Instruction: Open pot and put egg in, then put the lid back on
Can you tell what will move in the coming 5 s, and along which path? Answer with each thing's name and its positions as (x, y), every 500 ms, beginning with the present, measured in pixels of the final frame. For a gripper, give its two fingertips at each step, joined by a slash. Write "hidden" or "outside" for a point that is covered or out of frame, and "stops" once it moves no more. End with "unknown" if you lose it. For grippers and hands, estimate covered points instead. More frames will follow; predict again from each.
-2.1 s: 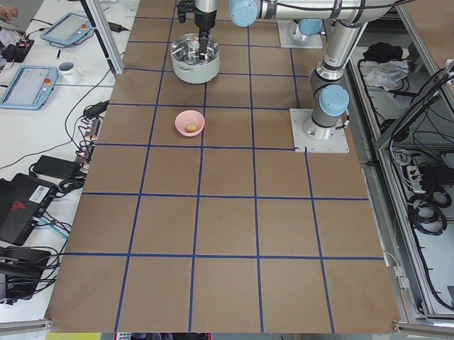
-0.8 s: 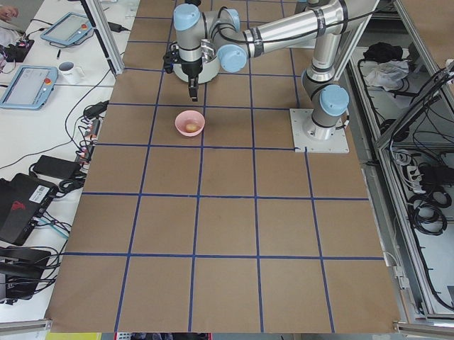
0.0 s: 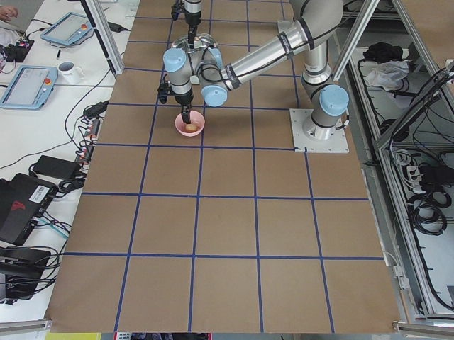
glass pot lid: (194, 47) (194, 47) (194, 46) (194, 44) (202, 9) hidden hidden hidden hidden hidden hidden
brown egg: (192, 127) (192, 127) (192, 127) (192, 127) (192, 127) (192, 127) (192, 126) (192, 109) (192, 91) (195, 68) (198, 48)
right gripper: (187, 124)/(187, 117) (187, 129)/(187, 122) (187, 132)/(188, 124) (187, 132)/(188, 125) (188, 132)/(189, 125) (189, 132)/(189, 125) (189, 130)/(189, 125) (190, 112)/(190, 107) (191, 93)/(191, 89) (193, 70)/(194, 65) (197, 49)/(197, 45)

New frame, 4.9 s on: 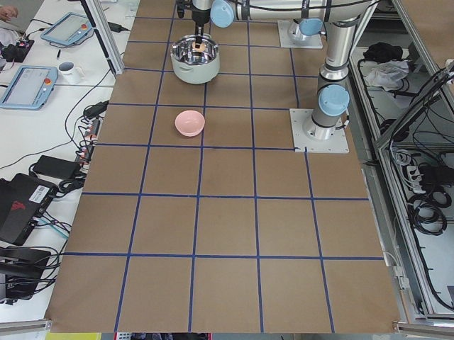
brown egg: (199, 47) (196, 50) (194, 52) (195, 55) (196, 58) stops
right gripper: (197, 49)/(198, 45) (195, 51)/(196, 47) (193, 54)/(193, 50) (194, 58)/(194, 53) (195, 60)/(195, 56) (195, 60)/(196, 56) (195, 62)/(196, 55) (197, 55)/(198, 48) (198, 53)/(199, 46) (198, 57)/(198, 50) (197, 60)/(198, 54)

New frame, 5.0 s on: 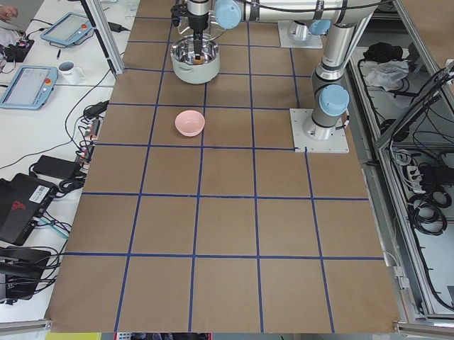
glass pot lid: (201, 27) (201, 35) (200, 43) (198, 46) (196, 47) stops
right gripper: (197, 60)/(198, 54) (200, 62)/(201, 56) (203, 64)/(204, 58) stops
left gripper: (199, 22)/(199, 19) (197, 30)/(198, 27) (196, 37)/(197, 34) (195, 40)/(195, 37) (193, 41)/(194, 38) (191, 43)/(192, 39) (190, 44)/(191, 39) (189, 45)/(190, 38) (198, 24)/(199, 18) outside outside

